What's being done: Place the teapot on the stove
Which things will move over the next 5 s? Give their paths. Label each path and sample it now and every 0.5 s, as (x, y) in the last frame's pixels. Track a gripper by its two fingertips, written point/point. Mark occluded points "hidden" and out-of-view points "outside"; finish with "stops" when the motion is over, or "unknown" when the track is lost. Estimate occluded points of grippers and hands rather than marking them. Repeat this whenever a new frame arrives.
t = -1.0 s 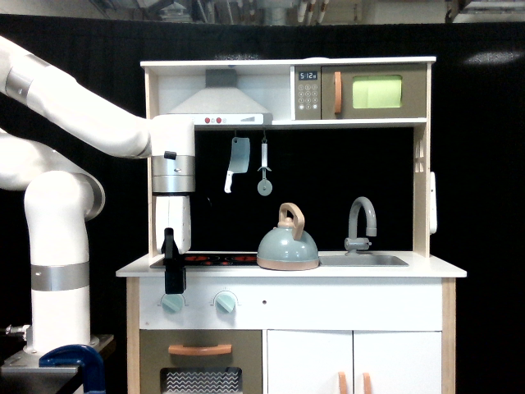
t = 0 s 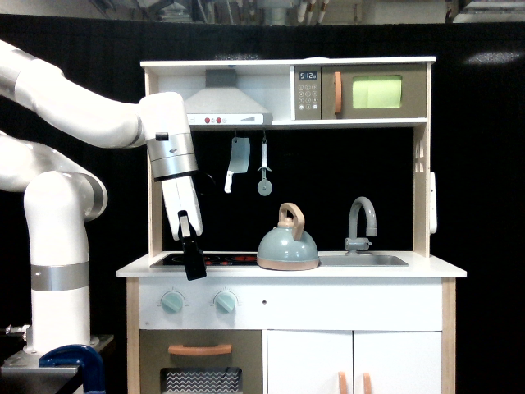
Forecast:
gripper: (198, 267)/(198, 275) (226, 241)/(246, 246) (260, 213)/(296, 214) (272, 207)/(317, 205) (275, 216)/(323, 214) (277, 217)/(321, 222) (279, 211)/(317, 217) (280, 199)/(321, 206) (278, 200)/(320, 207) (280, 206)/(321, 213) (278, 213)/(317, 219)

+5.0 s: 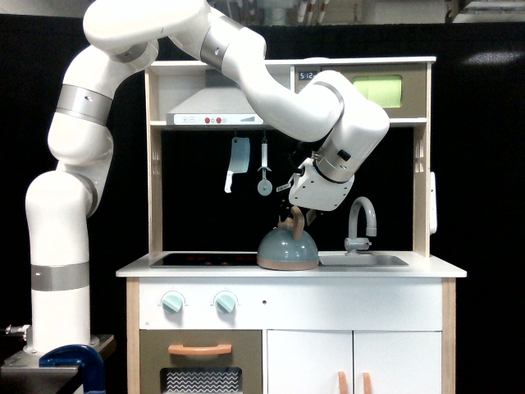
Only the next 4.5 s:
blue-gray toy teapot: (288, 242) (288, 242) (285, 240) (253, 237) (222, 234) (190, 231) (194, 233) (199, 236) stops
gripper: (278, 213)/(317, 219) (292, 221)/(298, 222) (292, 218)/(292, 218) (260, 208)/(260, 208) (220, 209)/(220, 209) (199, 213)/(199, 213) (201, 216)/(201, 216) (188, 214)/(219, 219) (185, 202)/(223, 208) (188, 178)/(228, 185)

